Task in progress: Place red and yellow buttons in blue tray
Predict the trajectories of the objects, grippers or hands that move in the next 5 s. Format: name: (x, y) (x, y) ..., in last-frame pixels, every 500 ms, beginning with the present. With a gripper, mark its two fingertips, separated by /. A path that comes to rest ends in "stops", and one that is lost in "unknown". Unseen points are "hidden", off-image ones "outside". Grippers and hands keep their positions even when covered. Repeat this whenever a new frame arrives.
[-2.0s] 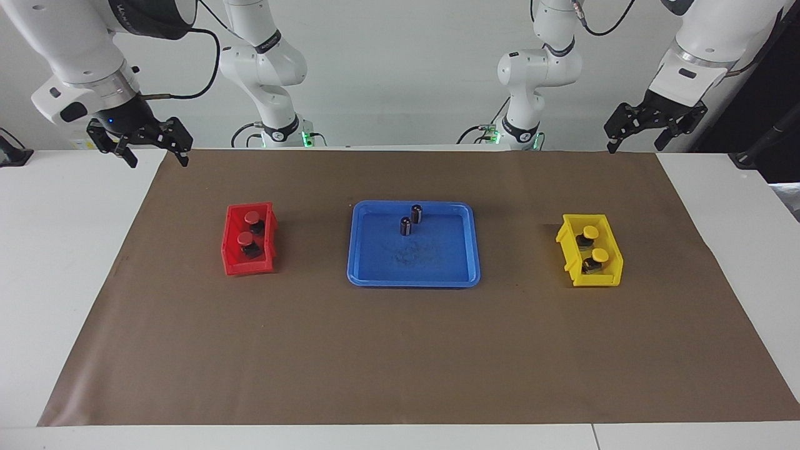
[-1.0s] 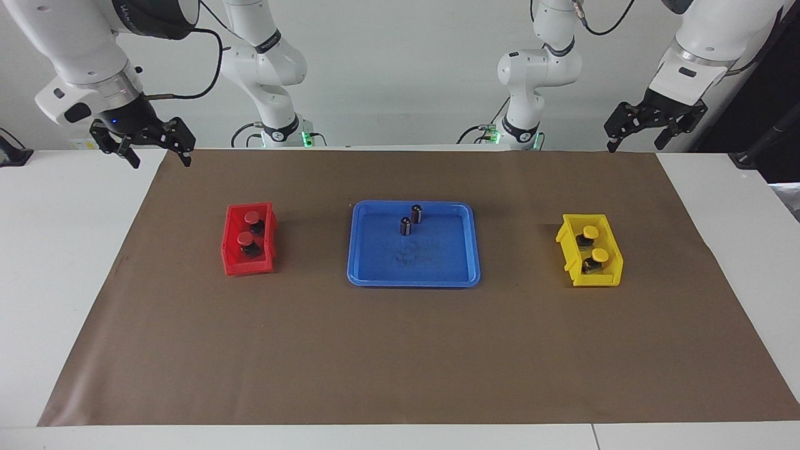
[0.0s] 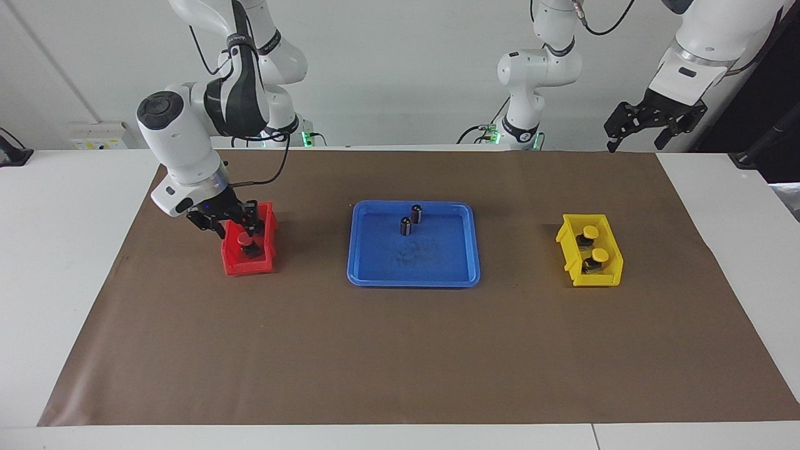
red push button: (249, 244) (249, 244) (249, 244) (249, 244) (249, 244) (249, 241) (265, 236) (375, 235) (401, 241) (403, 246) (404, 248)
robot's left gripper: (614, 149)/(658, 146) (614, 149)/(658, 146) (614, 149)/(658, 146) (616, 149)/(660, 145) (629, 150)/(672, 143) (629, 151)/(672, 143) (635, 172)/(676, 164) (624, 228)/(655, 221) (605, 258)/(632, 252) (596, 258)/(621, 252) (588, 258)/(614, 252)
robot's right gripper: (224, 236)/(250, 235) (234, 243)/(257, 242) (236, 244)/(258, 242) (237, 244)/(259, 242) (236, 243)/(258, 241) (238, 240)/(253, 239) (263, 234)/(280, 233) (369, 233)/(386, 234) (396, 242)/(411, 244) (394, 246)/(414, 248) (315, 241)/(350, 244)

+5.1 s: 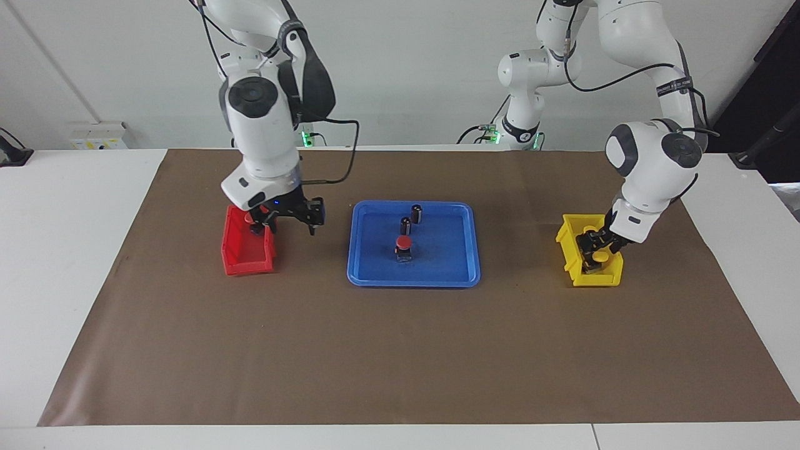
red push button: (255, 222) (255, 222) (255, 222) (255, 222) (255, 222) (253, 223) (270, 226) (312, 230) (353, 236) (369, 245) (371, 248)
yellow push button: (595, 260) (595, 260) (596, 259) (608, 245) (503, 247) (441, 241) (432, 245) stops
robot's left gripper: (587, 258)/(612, 252) (588, 258)/(611, 253) (593, 258)/(606, 255) (607, 242)/(621, 237) (481, 248)/(494, 241) (431, 238)/(444, 232) (425, 246)/(438, 240) (428, 241)/(457, 225) (546, 232)/(581, 223) (595, 230)/(624, 226) (588, 233)/(614, 230)
robot's right gripper: (273, 230)/(309, 231) (228, 212)/(258, 208) (233, 219)/(261, 214) (236, 224)/(262, 220) (238, 223)/(263, 219) (238, 224)/(259, 220) (240, 224)/(255, 221) (255, 219)/(273, 217) (348, 233)/(364, 233) (359, 247)/(374, 247) (362, 246)/(378, 247)

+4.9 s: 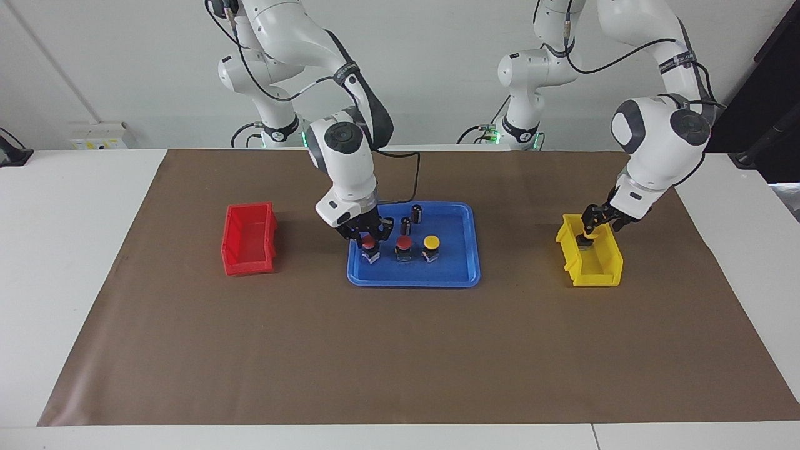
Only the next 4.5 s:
yellow push button: (586, 236) (586, 236) (586, 236) (587, 237) (599, 226) (539, 231) (476, 245) (457, 253) stops
robot's left gripper: (589, 233)/(615, 230) (584, 234)/(610, 231) (581, 238)/(606, 235) (585, 239)/(599, 237) (594, 231)/(608, 228) (553, 228)/(567, 223) (458, 248)/(471, 242) (452, 255)/(465, 249) (453, 255)/(482, 241) (563, 220)/(597, 208)
robot's right gripper: (361, 247)/(377, 247) (330, 250)/(367, 253) (209, 190)/(254, 195) (133, 167)/(179, 168) stops

